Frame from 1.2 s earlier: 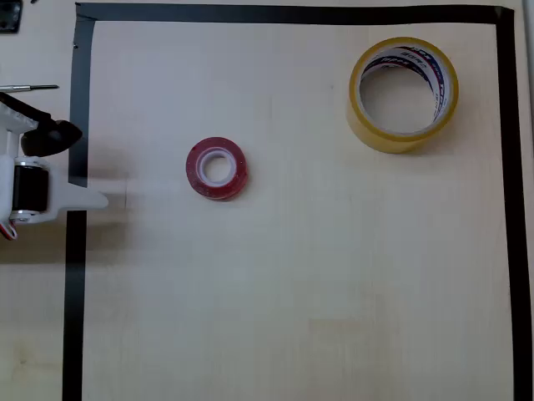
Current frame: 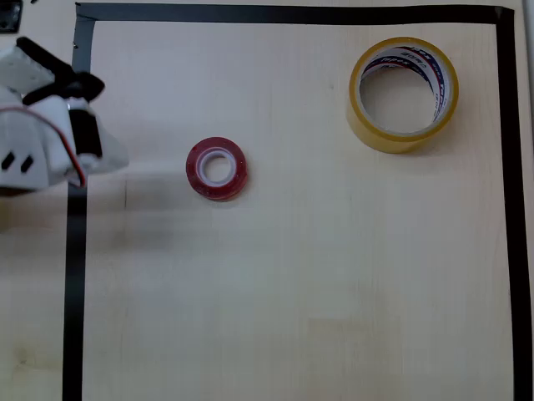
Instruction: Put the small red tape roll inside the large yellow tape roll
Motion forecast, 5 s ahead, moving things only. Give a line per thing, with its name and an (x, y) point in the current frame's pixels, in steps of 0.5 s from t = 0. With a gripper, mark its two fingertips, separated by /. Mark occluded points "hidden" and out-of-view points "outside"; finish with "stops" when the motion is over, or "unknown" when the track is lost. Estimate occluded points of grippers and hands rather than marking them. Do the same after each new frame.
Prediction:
small red tape roll: (217, 169) (217, 169) (217, 169) (216, 169) (211, 170) (207, 170) (204, 169) (201, 168) (281, 110) (351, 65) (375, 75)
gripper: (122, 164)/(122, 164) (172, 169)/(172, 169) (198, 180)/(212, 176) (199, 176)/(214, 172) (180, 166)/(197, 160) (173, 162)/(192, 156) (176, 173)/(194, 167) (174, 178)/(181, 176) (255, 110)/(263, 105) (331, 85)/(340, 80) (362, 88)/(370, 84)

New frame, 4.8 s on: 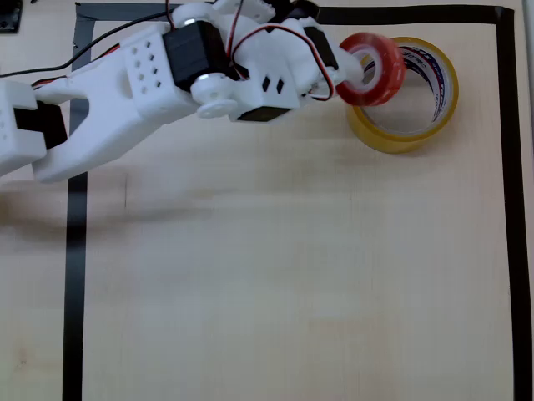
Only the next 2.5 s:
small red tape roll: (370, 69) (384, 83) (388, 92) stops
gripper: (350, 87)/(358, 83) (368, 101)/(376, 97) (372, 102)/(389, 92) (322, 81)/(322, 81) (244, 60)/(244, 59) (137, 143)/(137, 143)

